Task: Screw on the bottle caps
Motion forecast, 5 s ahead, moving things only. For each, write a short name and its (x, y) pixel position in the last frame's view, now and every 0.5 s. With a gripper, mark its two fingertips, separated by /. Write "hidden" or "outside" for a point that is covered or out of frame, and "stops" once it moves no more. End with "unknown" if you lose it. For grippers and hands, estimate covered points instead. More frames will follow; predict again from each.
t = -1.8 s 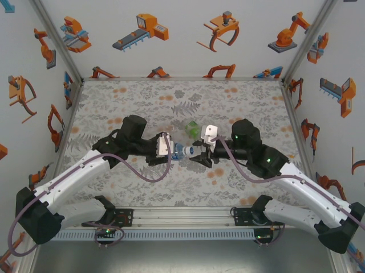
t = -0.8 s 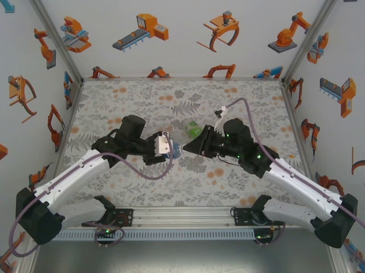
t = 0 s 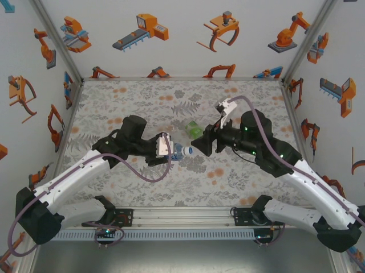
robot's right gripper: (193, 131)/(203, 124) (189, 157)/(191, 142) (186, 154)/(187, 143) (187, 141)/(190, 137) (190, 136)/(194, 140) (193, 134)/(202, 127) (188, 156)/(190, 141) (186, 155)/(187, 144) (185, 146)/(188, 141) (189, 137)/(192, 140) (193, 133)/(201, 127)

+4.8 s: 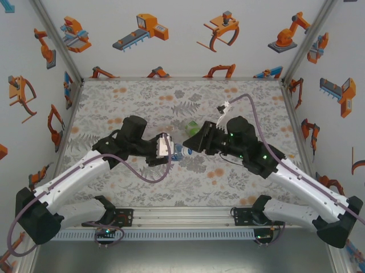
robot's right gripper: (189, 132)/(196, 134) (191, 149)/(194, 136) (186, 158)/(187, 146) (183, 153)/(184, 145) (189, 137)/(192, 139) (190, 138)/(198, 132) (187, 158)/(188, 143) (184, 155)/(184, 147) (186, 136)/(190, 137) (190, 130)/(198, 128) (189, 157)/(190, 141)

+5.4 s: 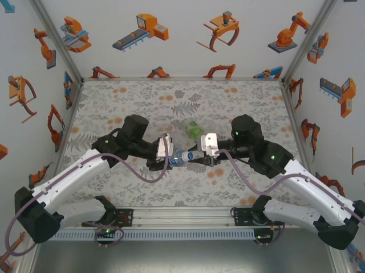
blue-labelled bottle: (175, 158) (175, 158) (174, 144) (176, 147) (177, 154) (177, 154) (176, 149) (177, 143) (177, 151) (174, 155) (175, 155)
white and blue cap: (188, 156) (187, 154) (186, 139) (188, 142) (190, 151) (189, 151) (188, 144) (188, 136) (189, 147) (187, 152) (185, 151)
robot's left gripper: (179, 154)/(177, 166) (178, 154)/(177, 166) (175, 139)/(177, 151) (179, 143)/(180, 155) (181, 151)/(180, 164) (181, 152)/(180, 164) (177, 141)/(179, 153) (178, 137)/(181, 149) (178, 148)/(178, 161) stops
robot's right gripper: (186, 160)/(186, 150) (184, 154)/(185, 145) (190, 126)/(194, 129) (187, 130)/(194, 123) (186, 157)/(185, 142) (186, 156)/(185, 147) (188, 130)/(193, 130) (192, 121)/(200, 123) (188, 151)/(191, 135) (184, 155)/(184, 143) (183, 144)/(183, 143)

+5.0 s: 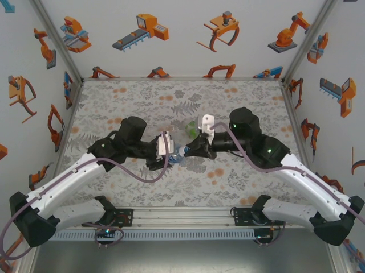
blue-labelled bottle: (175, 155) (176, 146) (178, 140) (179, 141) (179, 141) (180, 140) (182, 139) (189, 132) (212, 106) (217, 100) hidden
white and blue cap: (185, 151) (185, 142) (186, 133) (187, 134) (188, 135) (189, 134) hidden hidden hidden hidden hidden
robot's left gripper: (177, 150)/(177, 163) (177, 143)/(179, 155) (179, 136)/(182, 147) (178, 137)/(182, 148) (178, 139)/(181, 150) (178, 138)/(182, 149) (179, 137)/(183, 148) (172, 126)/(181, 145) (139, 119)/(156, 132) (133, 126)/(151, 137) (133, 126)/(150, 137)
robot's right gripper: (183, 144)/(183, 144) (193, 126)/(193, 126) (194, 127)/(203, 131) (197, 119)/(205, 123) (185, 122)/(193, 125) (186, 123)/(194, 126) (188, 121)/(194, 124) (205, 113)/(211, 116) (215, 87)/(222, 87) (215, 84)/(222, 83) (213, 83)/(223, 82)

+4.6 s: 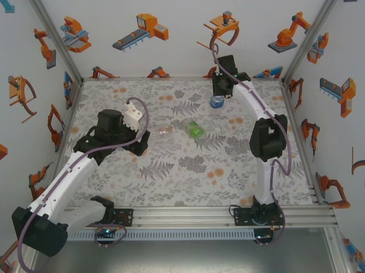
green bottle: (194, 130) (194, 130) (194, 130) (194, 130) (194, 130) (196, 134) (187, 150) (179, 153) (177, 152) (173, 150) (163, 145)
robot's left gripper: (134, 126)/(151, 137) (133, 126)/(150, 137) (133, 125)/(150, 136) (133, 125)/(150, 136) (133, 125)/(150, 136) (142, 128)/(157, 141) (168, 130)/(176, 147) (182, 141)/(186, 157) (184, 148)/(187, 159) (183, 149)/(185, 157) (166, 137)/(170, 145)
robot's right gripper: (215, 85)/(221, 85) (214, 80)/(224, 79) (209, 95)/(219, 94) (193, 123)/(204, 118) (192, 129)/(199, 125) (195, 138)/(200, 129) (190, 159)/(188, 147) (183, 164)/(178, 153) (180, 164)/(175, 154) (181, 161)/(175, 146) (192, 127)/(203, 109)

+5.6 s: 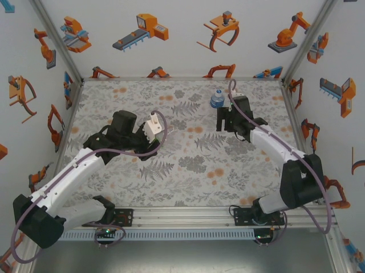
robot's right gripper: (220, 117)/(234, 118) (225, 134)/(235, 134) (228, 146)/(238, 147) (229, 148)/(238, 149) (229, 147)/(236, 148) (225, 145)/(232, 145) (198, 162)/(204, 161) stops

